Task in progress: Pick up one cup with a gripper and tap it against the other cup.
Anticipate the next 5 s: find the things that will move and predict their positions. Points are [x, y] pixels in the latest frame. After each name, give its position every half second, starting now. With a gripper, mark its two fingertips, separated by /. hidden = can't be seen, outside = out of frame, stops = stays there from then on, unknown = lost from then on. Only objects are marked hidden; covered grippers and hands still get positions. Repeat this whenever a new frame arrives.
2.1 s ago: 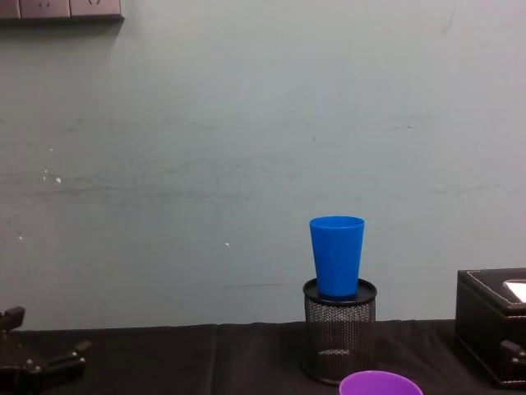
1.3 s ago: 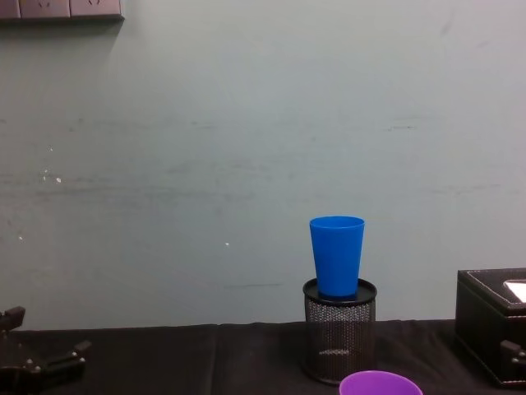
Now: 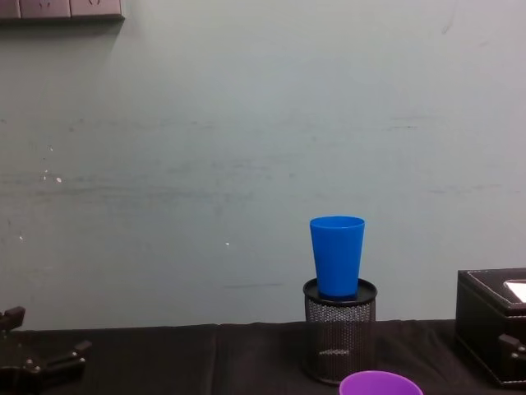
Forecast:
purple plastic cup: [381, 388] [381, 388] [381, 388] [381, 388] [381, 388] [381, 388] [381, 388] [379, 388] [383, 370] [387, 322] [384, 281]
robot's right gripper: [505, 344]/outside outside outside outside outside/[408, 393] outside/[392, 385] outside/[387, 380] outside/[380, 384] [339, 388]/[380, 359] [345, 291]/[387, 272] [341, 252]/[382, 236]

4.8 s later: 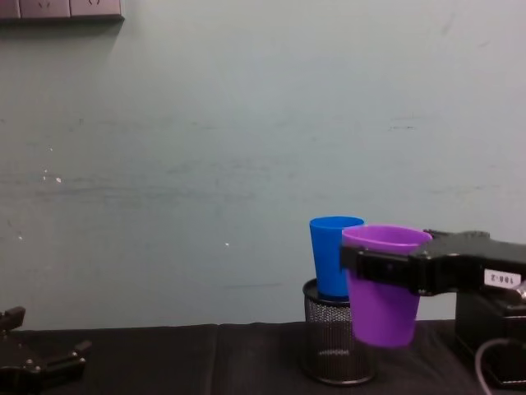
purple plastic cup: [385, 284] [384, 277] [384, 277] [384, 277] [384, 277] [384, 277] [384, 277] [384, 277] [384, 277] [383, 275] [373, 270]
robot's right gripper: [343, 257]/[384, 241] [342, 249]/[383, 234] [342, 250]/[383, 234] [342, 250]/[383, 235] [342, 250]/[383, 235] [342, 250]/[383, 235] [342, 250]/[383, 235] [342, 250]/[383, 235] [342, 250]/[383, 235] [348, 244]/[389, 233] [341, 237]/[378, 231]

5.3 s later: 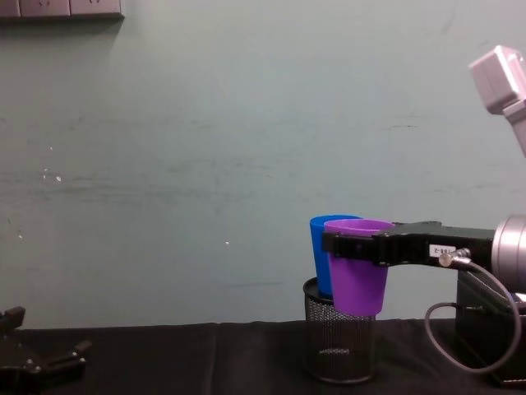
purple plastic cup: [358, 265] [354, 258] [349, 251] [347, 244] stops
robot's right gripper: [325, 241]/[361, 231] [319, 238]/[354, 228] [319, 230]/[353, 221] [317, 221]/[351, 214] stops

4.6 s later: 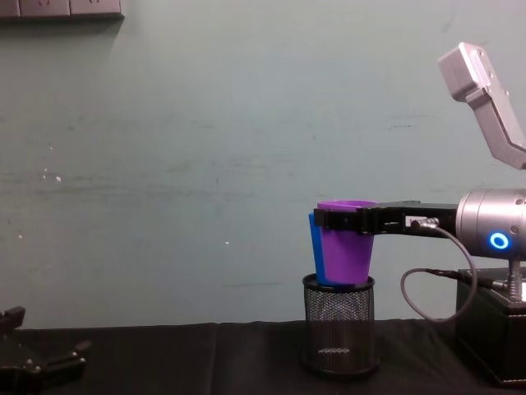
purple plastic cup: [346, 240] [346, 240] [346, 244] [346, 250] [345, 256] [359, 307] [374, 367] [369, 377] [370, 383] stops
robot's right gripper: [317, 217]/[351, 211] [317, 217]/[351, 211] [317, 217]/[351, 211] [317, 217]/[351, 211] [315, 228]/[349, 220] [318, 269]/[354, 253] [333, 345]/[371, 318] [331, 385]/[369, 355] outside/[368, 368] outside/[371, 375] outside/[379, 370]

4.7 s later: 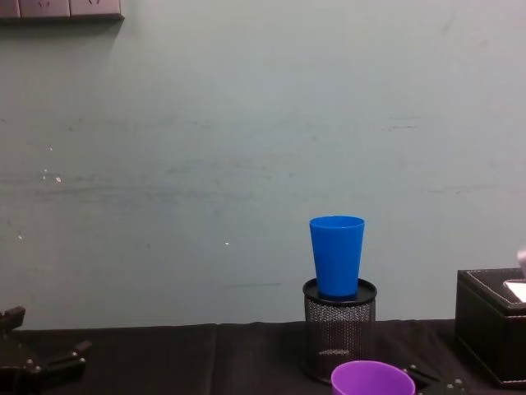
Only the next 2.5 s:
robot's right gripper: outside/[372, 374] outside/[381, 356] [381, 332]/[440, 301] [443, 374]/[511, 354] [437, 376]/[504, 355] [437, 375]/[504, 354]

